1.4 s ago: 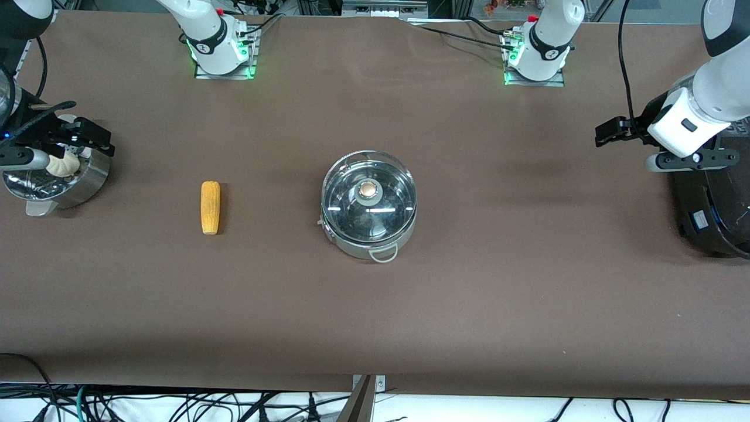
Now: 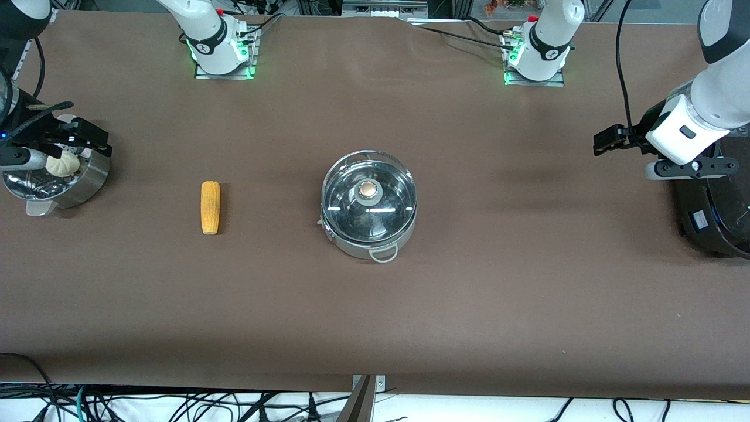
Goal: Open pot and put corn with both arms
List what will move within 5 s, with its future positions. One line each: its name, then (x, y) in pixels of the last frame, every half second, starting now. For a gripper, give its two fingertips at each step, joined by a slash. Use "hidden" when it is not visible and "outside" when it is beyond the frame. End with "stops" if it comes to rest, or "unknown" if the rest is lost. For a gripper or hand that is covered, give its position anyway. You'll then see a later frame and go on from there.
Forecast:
yellow corn cob: (210, 207) (210, 207) (210, 207) (210, 207) (210, 207) (201, 213) (197, 215) (197, 213) (202, 213) (271, 217) (340, 222)
glass pot lid with knob: (369, 195) (369, 195) (369, 195) (369, 195) (369, 195) (369, 195) (383, 194) (406, 193) (431, 192) (477, 195) (523, 198)
robot's left gripper: (596, 151)/(640, 149) (597, 152)/(641, 150) (552, 159)/(594, 152) (421, 171)/(458, 157) (360, 187)/(392, 170) (351, 198)/(381, 181) (358, 200)/(379, 189) (360, 199)/(376, 190) (427, 192)/(448, 184) (554, 172)/(576, 169) (554, 198)/(572, 198)
robot's right gripper: (62, 154)/(108, 153) (63, 154)/(108, 153) (103, 160)/(142, 158) (161, 198)/(195, 199) (190, 200)/(219, 201) (199, 204)/(214, 205) (183, 210)/(196, 211) (182, 212)/(195, 212) (196, 204)/(210, 203) (319, 207)/(332, 208) (377, 222)/(388, 223)

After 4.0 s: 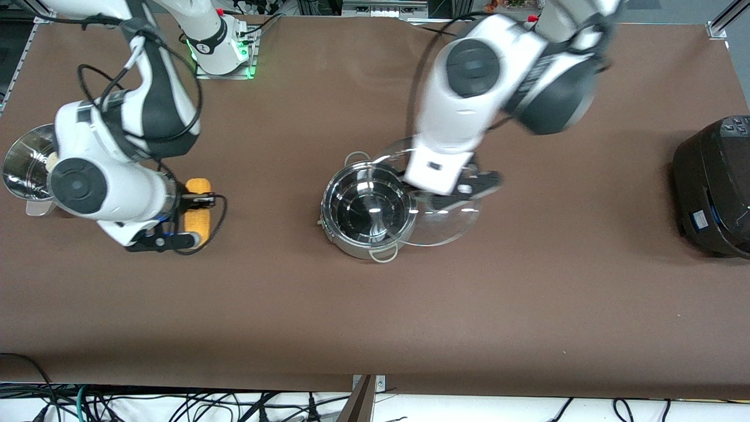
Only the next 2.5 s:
yellow corn cob: (197, 212) (266, 217) (335, 221) (364, 219) (357, 213) (355, 212)
glass pot lid with knob: (428, 192) (474, 195) (520, 198) (541, 202) stops
robot's left gripper: (416, 192)/(437, 184) (550, 172)/(572, 169) (557, 197)/(575, 197) (539, 200)/(556, 201) (535, 199)/(556, 200) (575, 175)/(615, 175)
robot's right gripper: (192, 204)/(206, 204) (312, 206)/(324, 207) (376, 222)/(387, 223) (357, 213)/(387, 217) (307, 189)/(344, 193) (200, 202)/(243, 205)

